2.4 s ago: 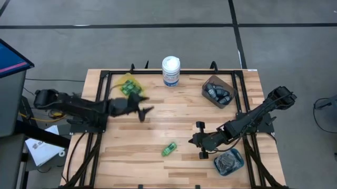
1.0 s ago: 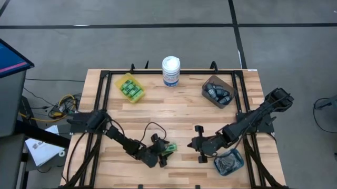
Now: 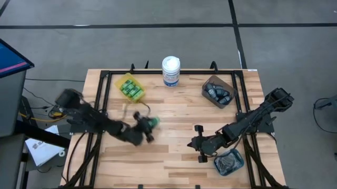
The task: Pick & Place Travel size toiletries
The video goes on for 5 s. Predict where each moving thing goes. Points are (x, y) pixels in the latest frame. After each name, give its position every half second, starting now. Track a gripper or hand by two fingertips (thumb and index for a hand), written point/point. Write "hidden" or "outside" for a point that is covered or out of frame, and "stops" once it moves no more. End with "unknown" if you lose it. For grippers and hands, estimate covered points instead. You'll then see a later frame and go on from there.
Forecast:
small green toiletry bottle: (152, 124) (144, 110) (136, 97) (129, 85) (127, 85) stops
robot's left gripper: (154, 119)/(157, 124) (128, 86)/(133, 89) (129, 83)/(134, 85) (132, 83)/(137, 85) (137, 81)/(142, 85) (131, 91)/(131, 91) (131, 98)/(131, 98) (128, 100)/(128, 100) (131, 109)/(131, 109) (132, 116)/(132, 116) (132, 116)/(132, 116)
robot's right gripper: (188, 146)/(188, 146) (187, 143)/(187, 143) (185, 140)/(185, 140) (185, 140)/(185, 140) (184, 140)/(184, 140) (183, 125)/(183, 125) (209, 91)/(209, 91) (215, 90)/(215, 90) (212, 95)/(212, 95) (209, 103)/(209, 103) (209, 104)/(209, 104)

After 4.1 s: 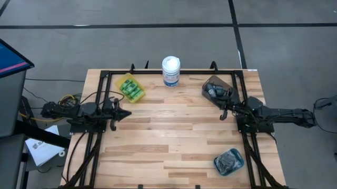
robot's right gripper: (211, 97)/(211, 97) (209, 103)/(209, 103) stops

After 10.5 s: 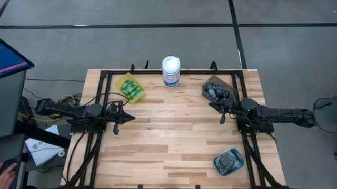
human hand: (0, 170)/(2, 164) (0, 172)/(3, 166) (0, 175)/(1, 170) (0, 175)/(1, 170) (0, 176)/(1, 171) stops

